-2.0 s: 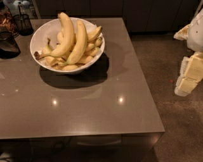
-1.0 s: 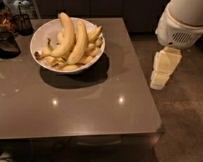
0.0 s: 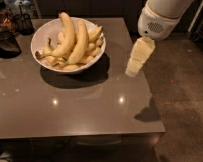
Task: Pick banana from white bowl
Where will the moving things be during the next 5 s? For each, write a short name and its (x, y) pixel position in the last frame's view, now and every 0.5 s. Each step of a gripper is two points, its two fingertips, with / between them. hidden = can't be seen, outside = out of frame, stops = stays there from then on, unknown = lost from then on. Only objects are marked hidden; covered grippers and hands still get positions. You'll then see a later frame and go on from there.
robot gripper: (130, 75)/(142, 28) (120, 68)/(138, 27) (109, 63)/(136, 27) (99, 59)/(134, 28) (95, 57)/(133, 28) (86, 51)/(128, 28) (76, 44)/(121, 28) (75, 43)/(121, 27) (72, 44)/(119, 28) (69, 48)/(115, 29) (67, 47)/(114, 29)

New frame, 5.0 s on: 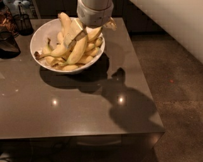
robot gripper: (67, 47)/(114, 29) (68, 46)/(109, 33) (69, 45)/(104, 37) (70, 44)/(99, 39) (69, 44)/(95, 38) (72, 44)/(93, 39) (72, 45)/(91, 40) (71, 46)/(90, 41) (71, 46)/(90, 41) (71, 47)/(91, 42) (71, 48)/(91, 43)

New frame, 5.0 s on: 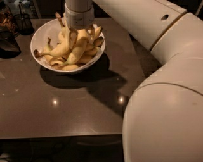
yellow banana with green neck: (79, 45) (79, 45) (80, 45) (80, 46) (79, 45) (79, 43) (77, 39) stops
yellow banana with thick brown stem: (66, 41) (65, 42) (64, 43) (63, 44) stops
robot gripper: (71, 48)/(91, 43) (72, 48)/(91, 43) (73, 48)/(91, 44) (74, 48)/(90, 44) (74, 45)/(89, 41) (73, 41)/(88, 37) (73, 36)/(86, 33) (71, 35)/(85, 32) (71, 35)/(85, 33) (71, 36)/(85, 34) (70, 38)/(85, 35)

